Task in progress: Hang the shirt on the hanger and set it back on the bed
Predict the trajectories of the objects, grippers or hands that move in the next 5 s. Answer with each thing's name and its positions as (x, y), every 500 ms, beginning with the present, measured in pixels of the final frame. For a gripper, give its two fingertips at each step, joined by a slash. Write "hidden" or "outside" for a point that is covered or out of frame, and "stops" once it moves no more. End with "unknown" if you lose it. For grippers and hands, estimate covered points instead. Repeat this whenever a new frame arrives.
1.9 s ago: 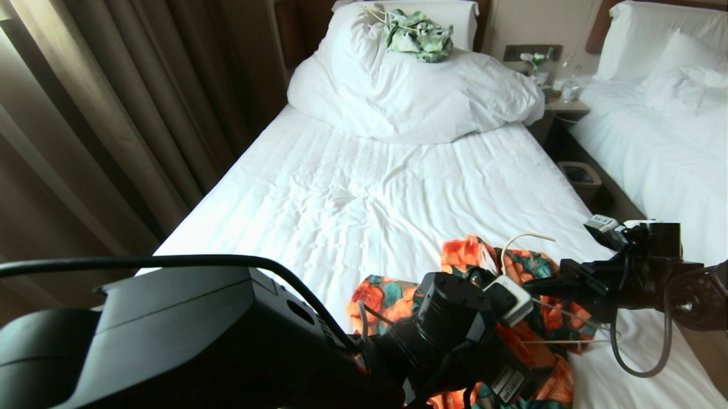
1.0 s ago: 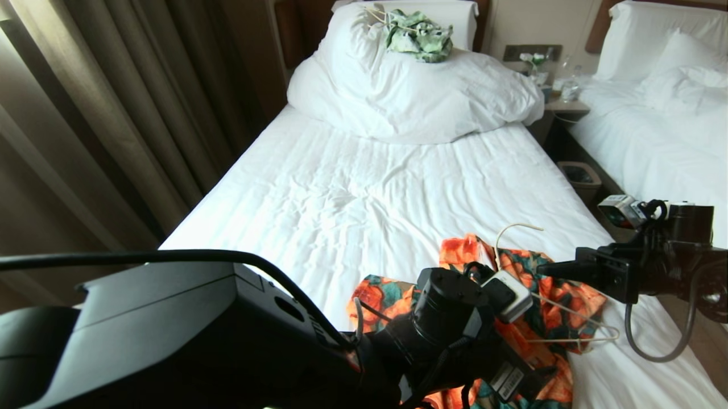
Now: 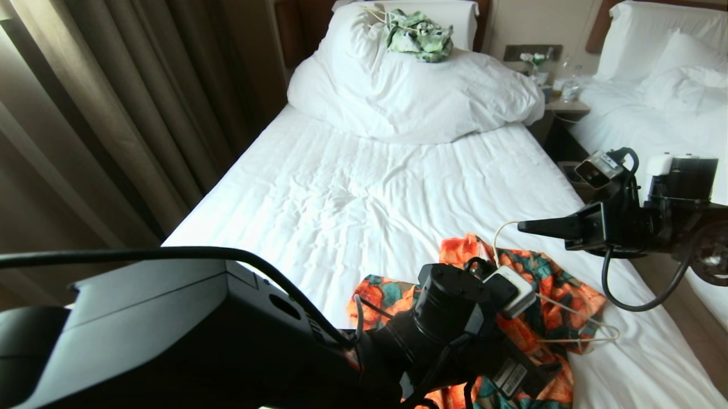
cream wire hanger: (503, 304) (502, 304) (502, 304) (502, 304) (502, 304) (501, 307) (500, 320) (499, 324) (500, 318) (503, 309) (507, 304)
robot's left gripper: (496, 305)/(553, 360) (496, 302)/(554, 357) (497, 302)/(555, 357) (498, 303)/(557, 359) (498, 303)/(556, 359) (497, 303)/(555, 359) (492, 293)/(551, 347) (482, 276)/(542, 327) (476, 265)/(537, 314) (473, 249)/(536, 296) (452, 243)/(508, 285)
robot's right gripper: (515, 224)/(515, 224) (498, 239)/(498, 239) (519, 227)/(520, 227) (549, 255)/(552, 253) (537, 284)/(546, 274) (524, 304)/(531, 290) (522, 311)/(522, 311) (522, 312)/(522, 312) (524, 307)/(524, 307) (528, 291)/(528, 290) (532, 288)/(532, 287)

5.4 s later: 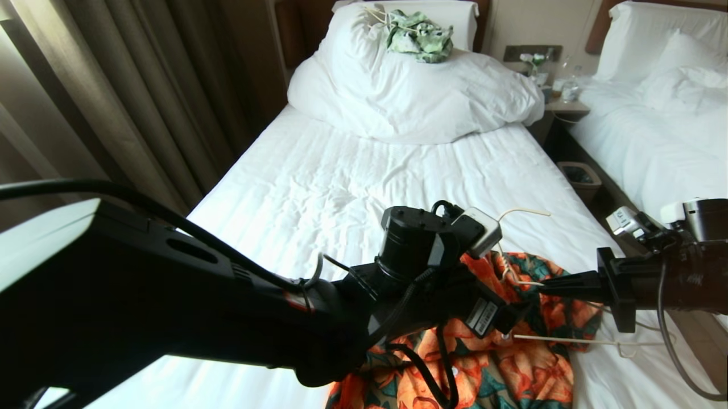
cream wire hanger: (510, 302) (509, 304) (508, 304) (510, 315) (506, 311) (498, 305) (477, 288) (462, 267) (450, 248) (446, 240) (448, 239)
robot's left gripper: (467, 256)/(524, 301) (493, 266)/(552, 314) (499, 274)/(559, 320) (517, 288)/(541, 306) (527, 297)/(529, 298) (518, 290)/(520, 291) (489, 282)/(491, 284) (465, 259)/(467, 260) (451, 235)/(453, 236) (449, 226)/(451, 227) (450, 226)/(452, 227)
robot's right gripper: (537, 283)/(537, 282) (539, 283)/(539, 282) (539, 284)/(539, 283) (539, 283)/(539, 283) (539, 279)/(539, 278) (544, 274)/(541, 254) (561, 195)/(562, 196) (572, 173)/(572, 173) (545, 227)/(545, 227) (523, 258)/(527, 256) (497, 249)/(511, 252)

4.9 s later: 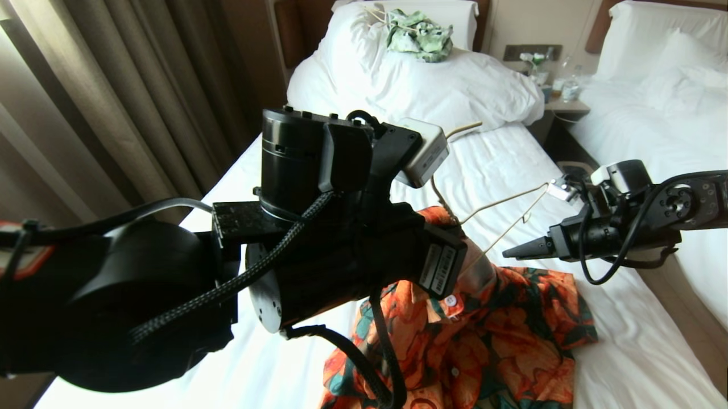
cream wire hanger: (448, 239) (448, 243) (450, 240) (446, 236) (440, 235) (429, 234) (427, 243) (425, 247) (424, 236) (423, 226) (420, 221)
robot's left gripper: (450, 225)/(452, 226) (452, 229)/(454, 230) (455, 223)/(457, 224) (452, 216)/(454, 217) (451, 213)/(453, 214) (434, 214)/(436, 215) (430, 240)/(431, 241) (433, 219)/(435, 220) (432, 205)/(434, 206) stops
robot's right gripper: (500, 253)/(513, 255) (485, 248)/(502, 253) (478, 252)/(497, 256) (475, 260)/(494, 261) (477, 267)/(477, 267) (491, 250)/(491, 250) (510, 236)/(511, 237) (496, 250)/(501, 250) (470, 252)/(489, 258) (456, 252)/(480, 261) (451, 263)/(469, 269)

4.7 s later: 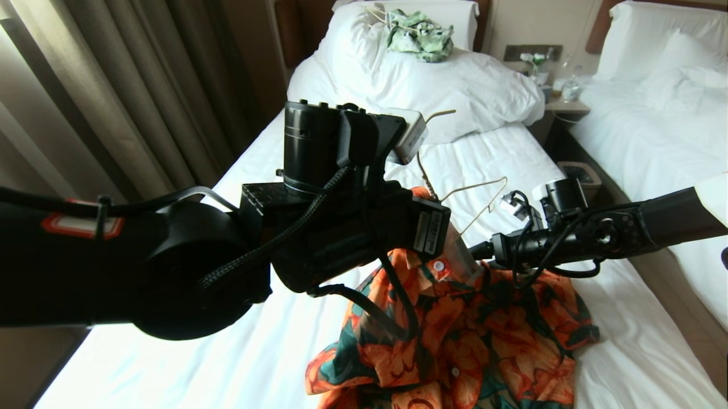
orange floral shirt: (450, 315) (449, 314) (453, 316) (463, 320) (472, 320) (482, 320) (486, 321) (487, 319) (488, 316) stops
cream wire hanger: (422, 222) (419, 220) (415, 224) (418, 241) (429, 262) (441, 283) (452, 295) (459, 293) (465, 287) (477, 272) (479, 270)
robot's left gripper: (431, 202)/(433, 203) (429, 199)/(431, 200) (420, 206)/(422, 206) (421, 234)/(423, 235) (432, 269)/(434, 269) (447, 288)/(449, 289) (454, 300)/(456, 301) (459, 303)/(461, 304) (470, 292)/(472, 293) (477, 273)/(479, 274) (481, 271)/(483, 272)
robot's right gripper: (452, 256)/(477, 265) (453, 266)/(464, 270) (474, 248)/(474, 249) (490, 232)/(491, 232) (503, 219)/(503, 219) (511, 208)/(511, 208) (514, 204)/(515, 205) (515, 211)/(516, 211) (511, 211)/(512, 211) (501, 217)/(501, 217) (501, 219)/(501, 219)

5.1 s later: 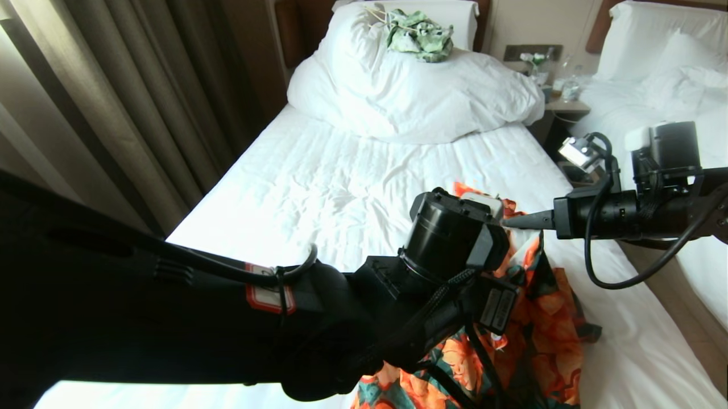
orange floral shirt: (487, 312) (494, 322) (496, 326) (496, 328) (498, 325) (500, 325) (500, 323) (501, 320) (505, 309) (510, 296) (513, 291)
cream wire hanger: (479, 270) (500, 283) (502, 266) (502, 244) (511, 228) (512, 226) (513, 223) (515, 219) (527, 214) (533, 201) (537, 195)
robot's left gripper: (484, 272)/(486, 273) (517, 302)/(520, 303) (520, 279)/(522, 280) (510, 247)/(512, 248) (521, 226)/(524, 227) (523, 223)/(525, 224) (524, 222)/(527, 222) (528, 208)/(530, 209) (546, 192)/(549, 192) (551, 179)/(554, 179) (550, 176)/(553, 176)
robot's right gripper: (500, 220)/(501, 220) (509, 220)/(510, 220) (517, 219)/(517, 219) (527, 217)/(527, 216) (537, 215)/(537, 214) (541, 217)/(541, 217) (547, 220)/(547, 219) (551, 218)/(548, 210) (563, 203)/(557, 193) (587, 119)/(572, 154) (605, 75)/(581, 135)

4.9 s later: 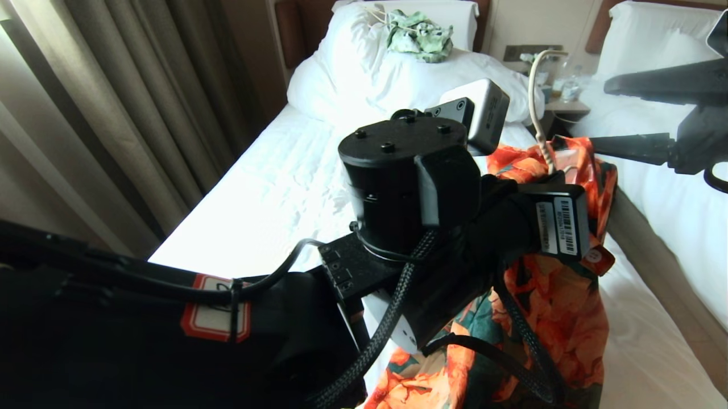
orange floral shirt: (511, 289) (528, 306) (528, 306) (527, 306) (526, 306) (525, 305) (524, 305) (518, 306) (509, 308) (500, 311) (496, 310)
cream wire hanger: (532, 192) (566, 215) (568, 218) (568, 219) (568, 220) (566, 219) (565, 218) (563, 217) (562, 216) stops
robot's left gripper: (549, 176)/(553, 176) (594, 197)/(597, 197) (618, 195)/(623, 196) (601, 197)/(605, 197) (592, 199)/(596, 200) (592, 200)/(596, 200) (591, 197)/(594, 198) (586, 191)/(590, 191) (567, 197)/(571, 198) (538, 192)/(554, 195) (492, 194)/(567, 214)
robot's right gripper: (602, 80)/(579, 138) (673, 27)/(616, 101) (680, 133)/(635, 134) (659, 173)/(657, 140) (656, 146)/(663, 122) (636, 178)/(645, 137) (569, 170)/(583, 137) (547, 159)/(548, 157) (547, 155)/(548, 154) (555, 149)/(556, 148) (556, 148)/(557, 146)

